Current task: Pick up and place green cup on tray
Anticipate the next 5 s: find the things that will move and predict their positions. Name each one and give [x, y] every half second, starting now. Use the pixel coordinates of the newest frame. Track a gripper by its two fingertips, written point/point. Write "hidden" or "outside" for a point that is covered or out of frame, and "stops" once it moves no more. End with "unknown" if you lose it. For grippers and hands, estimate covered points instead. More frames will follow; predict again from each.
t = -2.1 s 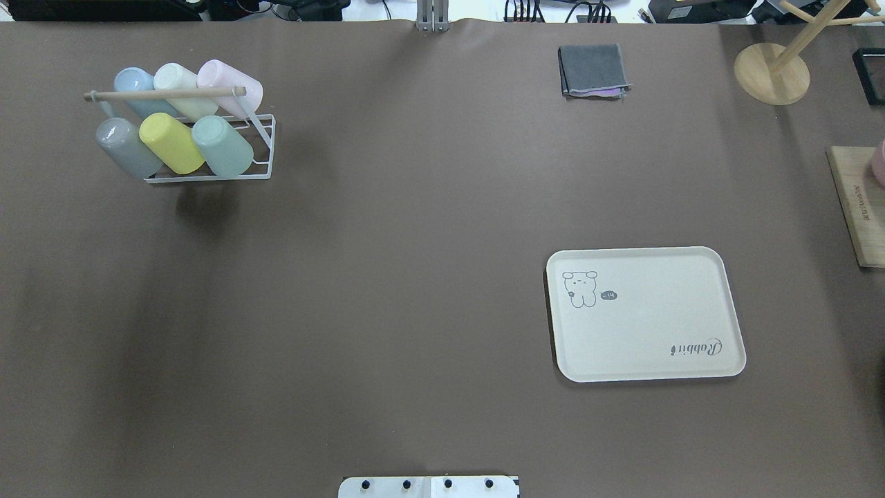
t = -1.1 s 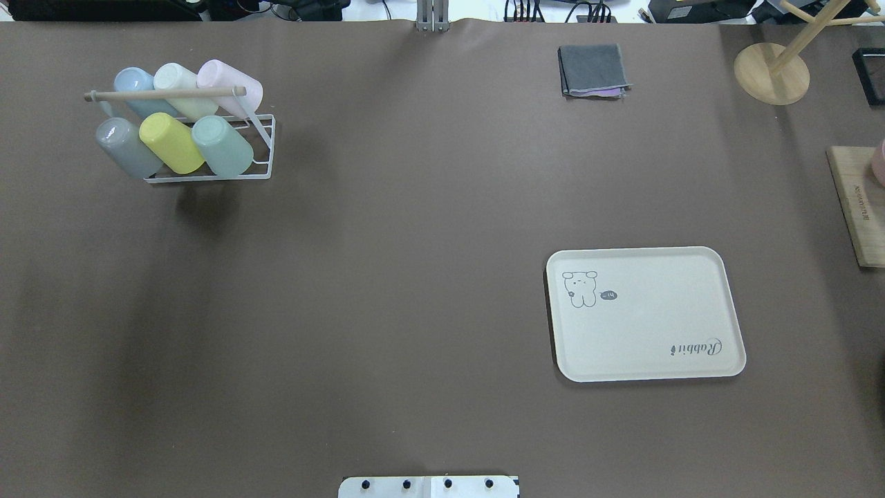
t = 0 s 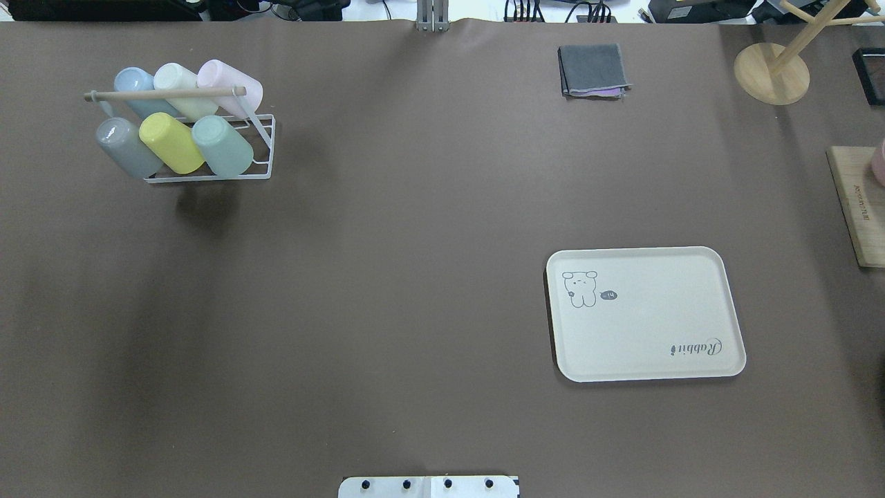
robot's left gripper: outside outside outside outside/[21, 150] [67, 137]/[126, 176] [151, 157]/[188, 221] [215, 167]/[209, 230] [233, 152]/[201, 202] [246, 149]/[208, 187] [264, 158]/[217, 183] [247, 165]/[198, 187]
robot's right gripper: outside outside [826, 235]/[872, 234] [765, 242]/[808, 244] [728, 243]/[769, 249] [704, 249]/[738, 254] [698, 261]/[728, 265] [705, 266]/[719, 268] [709, 268]/[716, 268] stops

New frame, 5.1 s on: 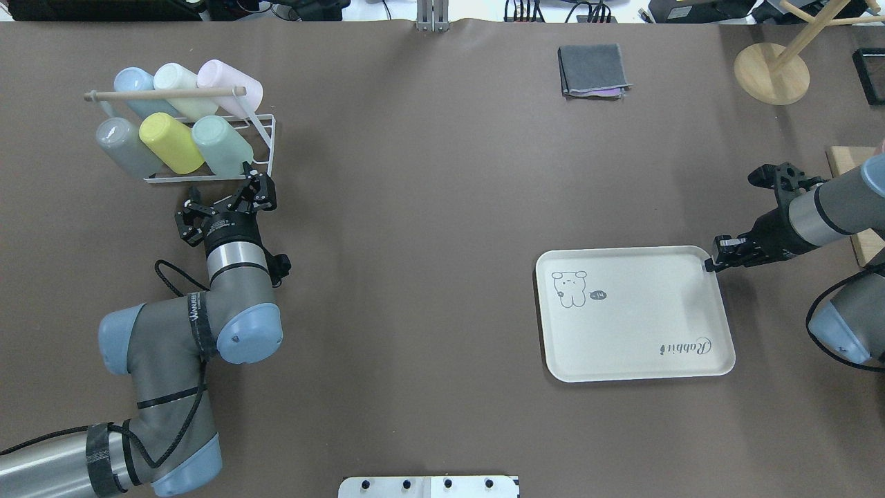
green cup: [223, 145] [223, 145] [223, 145] [222, 145] [221, 145] [220, 143] [216, 142] [211, 140] [207, 134] [205, 127] [201, 116]
white rabbit-print tray: [635, 314] [629, 306] [603, 292] [563, 275] [491, 257] [447, 261] [436, 269] [425, 260] stops
robot's left gripper: [246, 164]/[197, 185] [242, 155]/[191, 174] [240, 152]/[189, 171] [244, 149]/[193, 167] [246, 139]/[195, 158] [247, 135]/[197, 154] [240, 133]/[192, 151] [234, 131]/[194, 146] [229, 124]/[191, 137] [226, 116]/[187, 128] [224, 105]/[185, 119]
robot's right gripper: [707, 267]/[711, 267] [706, 267]/[709, 267] [698, 263]/[699, 264] [648, 235]/[650, 235] [581, 220]/[583, 221] [537, 225]/[539, 225] [521, 221]/[523, 221] [508, 214]/[510, 214] stops

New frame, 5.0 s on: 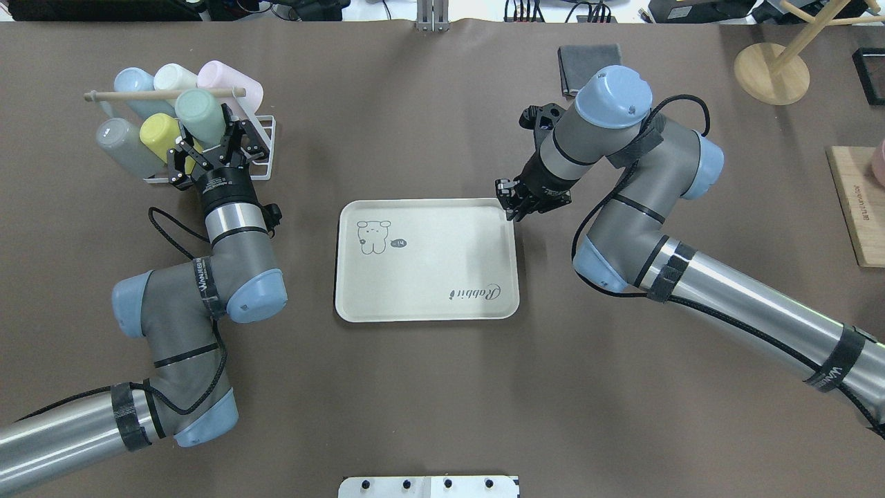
green cup: [202, 118] [192, 97] [184, 61] [206, 50] [280, 84] [374, 128] [422, 156] [434, 179] [446, 203] [456, 224] [457, 233]
robot's left gripper: [224, 105]/[185, 119] [216, 83]/[175, 97] [203, 36]/[157, 49] [238, 36]/[201, 53] [300, 72]/[288, 104] [370, 106]/[378, 143] [415, 143]/[431, 178] [449, 169]/[467, 204] [448, 199]/[469, 229] [447, 219]/[469, 244] [449, 230]/[471, 255]
robot's right gripper: [511, 216]/[515, 217] [504, 215]/[531, 218] [534, 184]/[580, 190] [643, 151]/[692, 148] [819, 128]/[872, 118] outside outside outside stops

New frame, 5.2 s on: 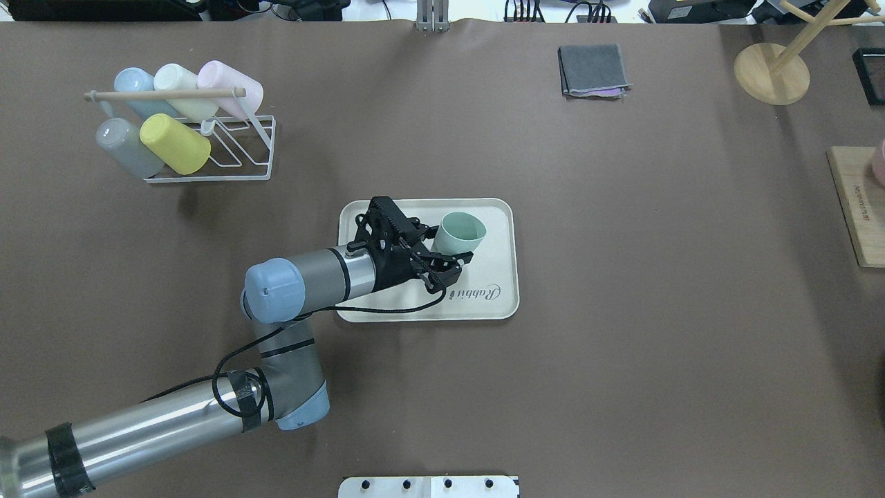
green cup: [458, 237] [457, 240] [437, 255] stops
robot's left gripper: [448, 231]/[470, 256] [448, 231]/[470, 257] [443, 225]/[471, 263] [432, 225]/[460, 264] [432, 212]/[461, 252] [408, 138]/[441, 176] [380, 41]/[429, 77] outside [51, 16]/[111, 30] outside outside

